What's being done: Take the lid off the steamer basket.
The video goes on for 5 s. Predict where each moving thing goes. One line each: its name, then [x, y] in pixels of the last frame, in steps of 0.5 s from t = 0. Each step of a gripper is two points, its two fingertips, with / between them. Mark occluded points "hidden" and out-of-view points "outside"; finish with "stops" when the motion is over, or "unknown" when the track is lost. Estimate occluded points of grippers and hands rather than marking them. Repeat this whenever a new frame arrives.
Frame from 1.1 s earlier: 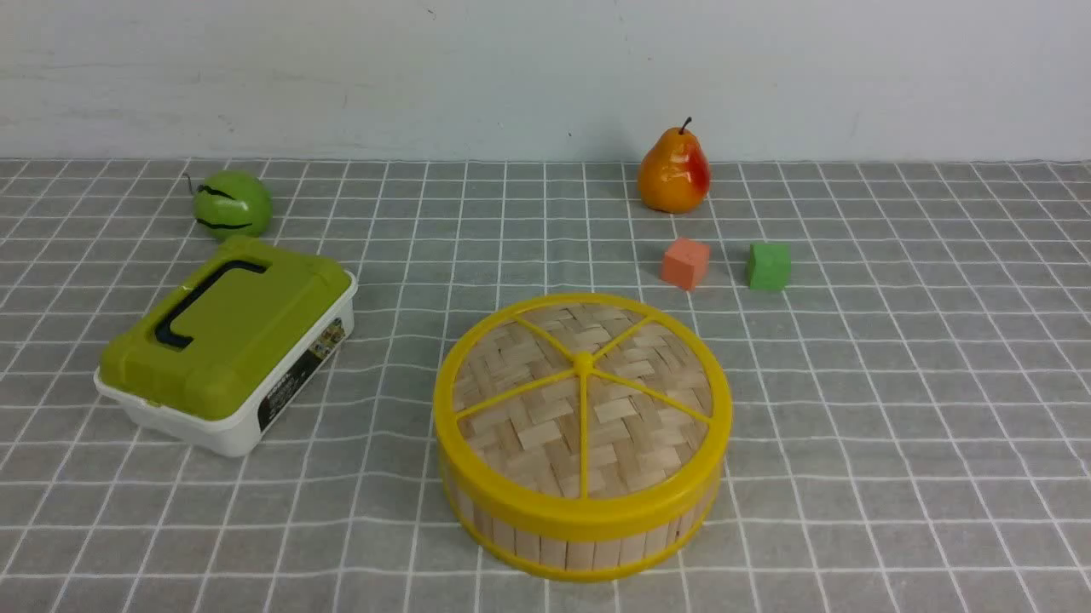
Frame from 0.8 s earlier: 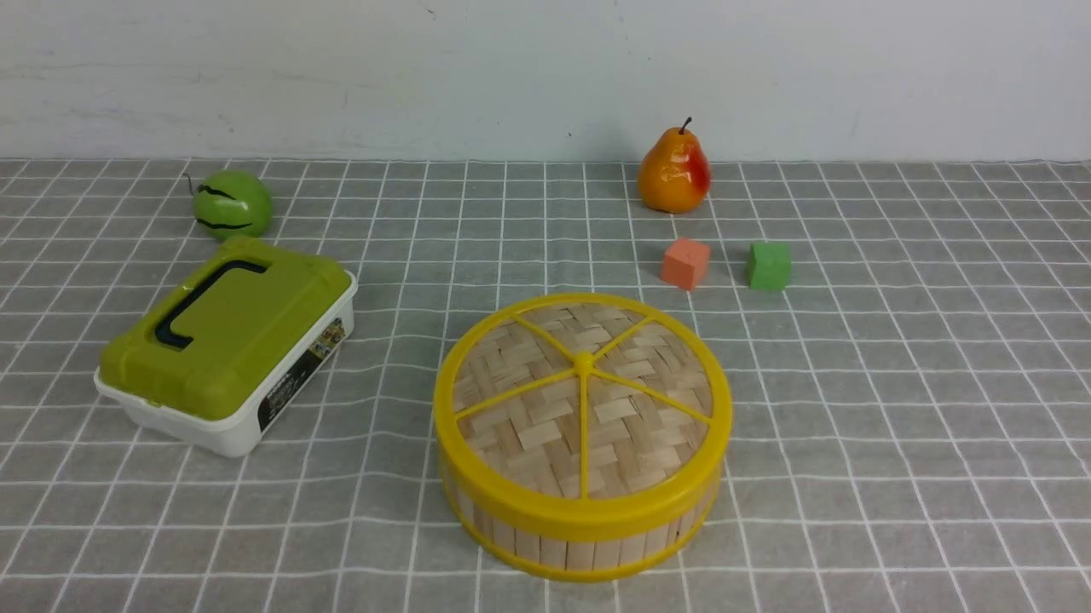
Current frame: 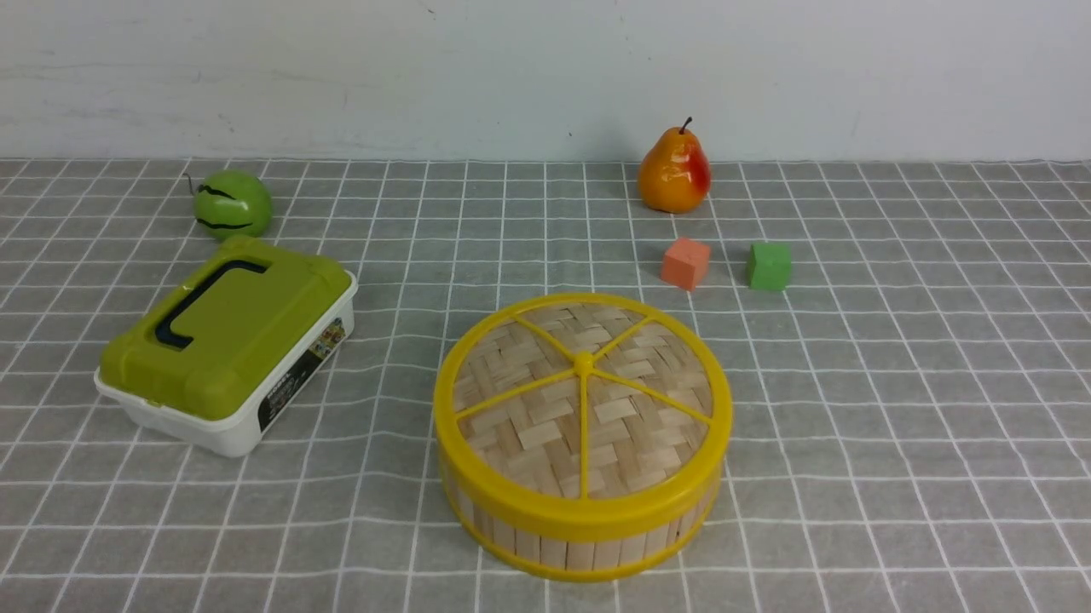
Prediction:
yellow-rimmed woven bamboo lid: [583, 410] [583, 410] [583, 410] [583, 410] [583, 410] [583, 410] [583, 410] [603, 363] [631, 298] [659, 233] [815, 272]
robot's right gripper: outside outside outside outside outside outside [725, 323]/[734, 315] [555, 369]/[605, 335] [567, 372]/[589, 357] [600, 248]/[610, 240] [916, 206]/[930, 198]

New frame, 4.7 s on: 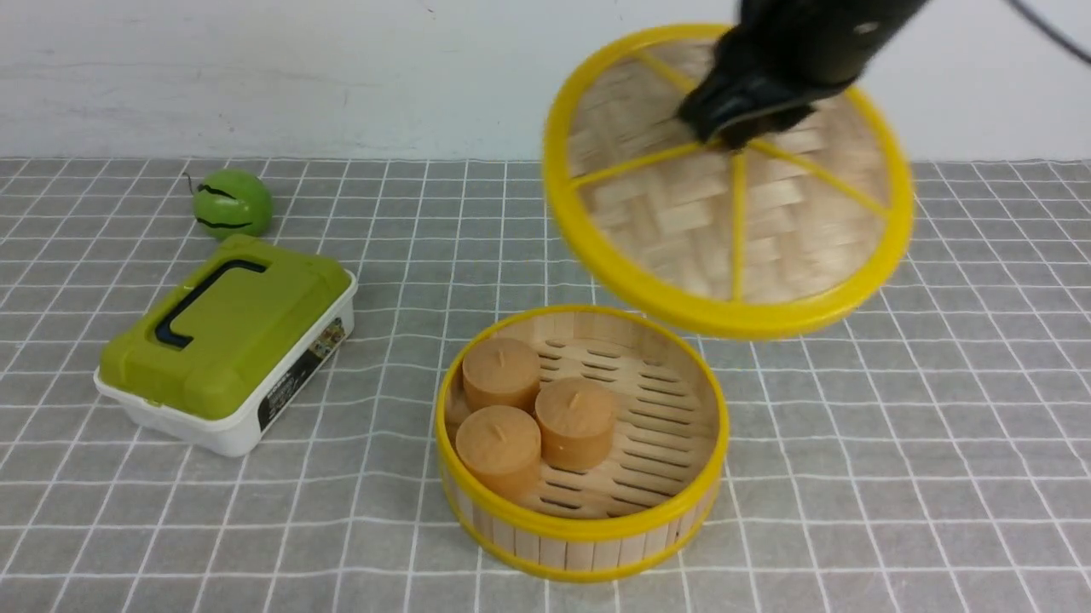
yellow-rimmed woven bamboo lid: [730, 180] [890, 352] [889, 429] [881, 439] stops
robot's right gripper: [735, 126]/[748, 117] [934, 311]/[948, 307] [877, 386]/[902, 379] [1002, 265]/[1070, 248] outside outside outside outside outside stops

